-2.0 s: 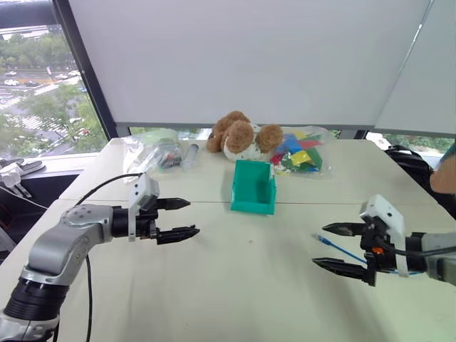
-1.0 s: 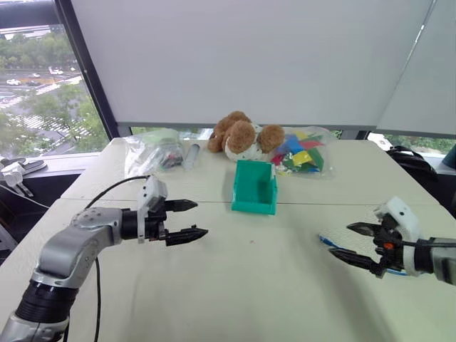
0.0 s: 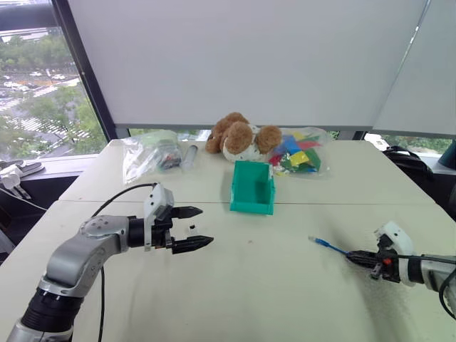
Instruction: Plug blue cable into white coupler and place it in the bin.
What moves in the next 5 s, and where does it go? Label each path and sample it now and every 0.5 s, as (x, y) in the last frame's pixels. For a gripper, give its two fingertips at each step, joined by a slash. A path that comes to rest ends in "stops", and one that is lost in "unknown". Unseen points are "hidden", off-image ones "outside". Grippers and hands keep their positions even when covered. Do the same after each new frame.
blue network cable: (368, 263) (328, 266) (285, 273) (284, 271) (284, 271) (284, 271) (287, 262) (292, 239) (298, 216) (309, 196) (315, 180)
left gripper: (203, 212)/(214, 239) (203, 206)/(214, 234) (207, 212)/(216, 241) (218, 232)/(221, 264) (235, 247)/(231, 279) (237, 253)/(235, 277) (242, 251)/(242, 262) (248, 234)/(247, 242) (253, 216)/(252, 223) (256, 209)/(255, 215) (232, 203)/(237, 226)
right gripper: (346, 253)/(346, 256) (302, 250)/(302, 254) (263, 262)/(263, 270) (267, 244)/(265, 272) (274, 235)/(268, 270) (278, 236)/(269, 270) (274, 232)/(268, 262) (264, 222)/(260, 242) (253, 213)/(253, 221) (254, 208)/(255, 212) (256, 201)/(257, 204)

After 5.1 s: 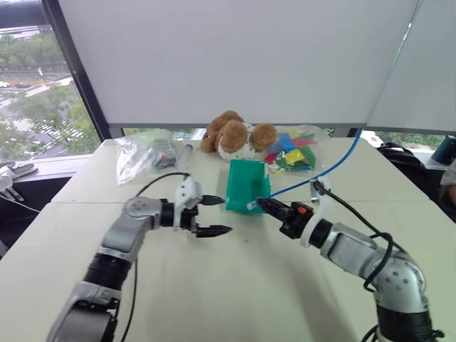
blue network cable: (316, 177) (279, 178) (275, 180) (276, 183) (271, 194) (260, 217) (257, 225) (251, 230) (252, 237) (259, 211) (268, 141)
small white coupler: (191, 230) (191, 230) (191, 230) (207, 237) (242, 255) (250, 266) (251, 266) (252, 267) (252, 269) (253, 252) (252, 183)
left gripper: (226, 201)/(232, 229) (183, 200)/(193, 225) (186, 220)/(196, 239) (208, 234)/(214, 248) (245, 254)/(248, 265) (252, 264)/(255, 276) (253, 264)/(257, 276) (254, 265)/(257, 276) (250, 262)/(252, 276) (227, 233)/(230, 262) (199, 207)/(210, 230)
right gripper: (256, 199)/(257, 202) (245, 213)/(242, 218) (243, 213)/(241, 218) (248, 214)/(246, 219) (251, 223)/(250, 228) (249, 245)/(250, 252) (250, 252)/(251, 258) (249, 254)/(251, 260) (249, 256)/(251, 262) (252, 237)/(253, 243) (258, 165)/(254, 171)

